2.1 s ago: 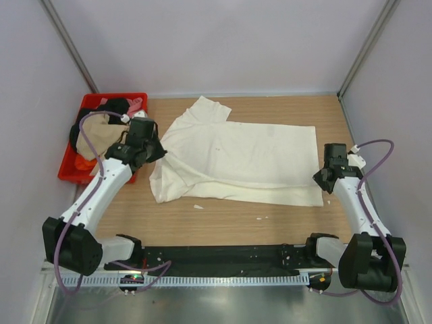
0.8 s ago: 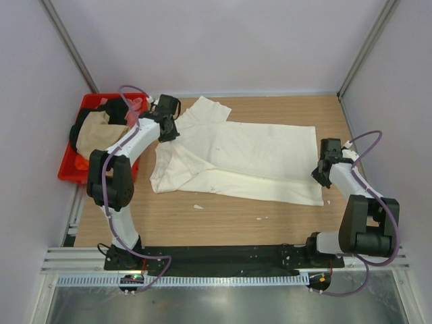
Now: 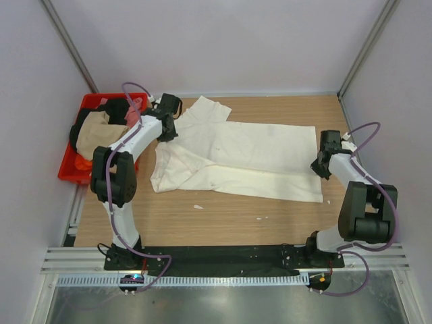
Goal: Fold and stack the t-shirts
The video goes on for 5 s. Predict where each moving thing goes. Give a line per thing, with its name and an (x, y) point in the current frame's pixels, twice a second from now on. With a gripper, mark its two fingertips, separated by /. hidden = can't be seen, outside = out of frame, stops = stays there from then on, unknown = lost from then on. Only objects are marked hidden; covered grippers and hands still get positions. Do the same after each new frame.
robot's left gripper: (166, 140)/(166, 140) (166, 139)/(166, 139) (165, 133)/(174, 131) (181, 166)/(190, 166) (165, 181)/(173, 181) (161, 173)/(172, 173) (164, 188)/(173, 186) (165, 173)/(167, 173) (155, 167)/(165, 164) (150, 169)/(158, 162) (152, 182)/(160, 176)
robot's right gripper: (319, 174)/(319, 174) (319, 172)/(319, 172) (319, 162)/(323, 165) (310, 187)/(312, 189) (319, 192)/(321, 194) (325, 189)/(327, 190) (320, 185)/(322, 187) (327, 188)/(329, 189) (268, 142)/(273, 143) (206, 166)/(210, 162) (199, 172)/(203, 167)

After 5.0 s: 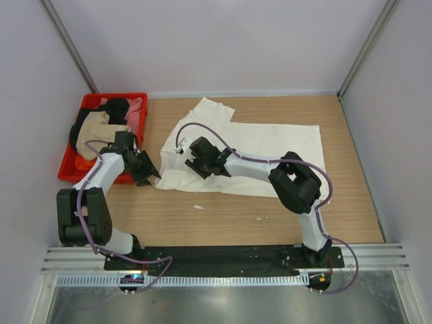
robot's right gripper: (200, 173)/(203, 167) (198, 174)/(202, 168) (200, 168)/(200, 168) (205, 158)/(205, 158) (220, 142)/(220, 142) (221, 143)/(221, 143) (227, 145)/(227, 145) (205, 137)/(210, 135) (197, 143)/(201, 140) (198, 142)/(198, 142) (200, 138)/(200, 138)

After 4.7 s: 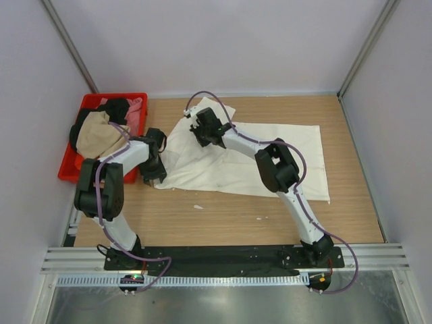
robot's left gripper: (151, 185)/(160, 182) (151, 185)/(160, 182) (150, 184)/(160, 181) (150, 184)/(160, 181) (146, 177)/(157, 174) (161, 165)/(172, 162) (160, 178)/(169, 175) (155, 180)/(165, 178) (152, 184)/(164, 181) (169, 175)/(180, 171) (156, 190)/(167, 184)
robot's right gripper: (200, 140)/(200, 140) (201, 138)/(201, 138) (201, 136)/(201, 136) (200, 133)/(200, 133) (208, 130)/(208, 130) (212, 132)/(215, 131) (271, 171)/(272, 171) (296, 182)/(297, 183) (297, 179)/(301, 181) (253, 133)/(260, 136) (230, 136)/(236, 138)

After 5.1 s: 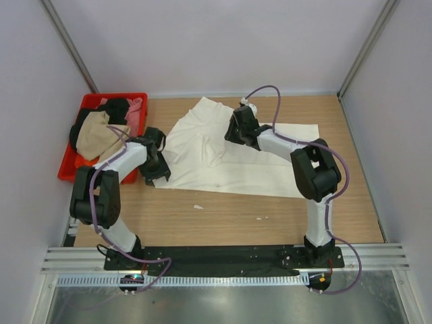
robot's left gripper: (155, 185)/(166, 180) (175, 159)/(183, 154) (181, 162)/(188, 157) (180, 162)/(187, 157) (179, 162)/(186, 157) (176, 161)/(185, 156) (171, 162)/(182, 156) (163, 184)/(173, 180) (157, 191)/(169, 186) (165, 117)/(178, 112) (173, 116)/(184, 111)
robot's right gripper: (225, 137)/(231, 139) (222, 142)/(227, 143) (225, 146)/(226, 146) (228, 146)/(229, 146) (229, 142)/(230, 142) (229, 142)/(232, 142) (241, 139)/(244, 140) (284, 179)/(287, 180) (296, 185)/(300, 187) (307, 134)/(313, 137) (305, 121)/(311, 124)

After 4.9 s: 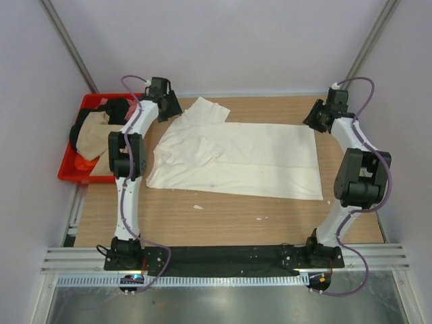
robot's left gripper: (170, 119)/(181, 114) (182, 107)/(192, 101) (192, 105)/(195, 102) (195, 106)/(195, 106) (195, 105)/(195, 105) (194, 105)/(194, 105) (194, 105)/(194, 105) (192, 102)/(192, 102) (189, 96)/(189, 96) (185, 104)/(185, 104) (179, 116)/(179, 116)
robot's right gripper: (304, 122)/(310, 126) (306, 120)/(313, 123) (307, 118)/(314, 121) (310, 125)/(315, 126) (308, 123)/(312, 124) (306, 124)/(311, 125) (310, 126)/(312, 127) (313, 126)/(313, 126) (317, 124)/(317, 124) (322, 124)/(322, 124) (323, 136)/(323, 136)

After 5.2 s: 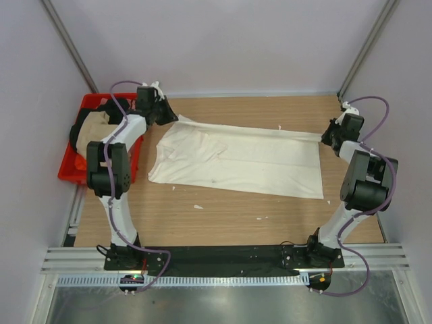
robot's left gripper: (177, 119)/(177, 119) (175, 129)/(175, 129) (173, 134)/(173, 134) (174, 145)/(174, 145) (174, 148)/(174, 148) (174, 152)/(174, 152) (173, 154)/(173, 154) (172, 150)/(172, 150) (171, 148)/(171, 148) (169, 158)/(170, 158) (165, 156)/(172, 155)
robot's right gripper: (325, 137)/(325, 137) (324, 147)/(324, 147) (325, 149)/(325, 149) (327, 154)/(331, 156) (320, 156)/(323, 158) (316, 161)/(320, 164) (317, 164)/(318, 164) (320, 162)/(320, 162) (321, 160)/(321, 160) (320, 162)/(320, 162) (307, 147)/(309, 148)

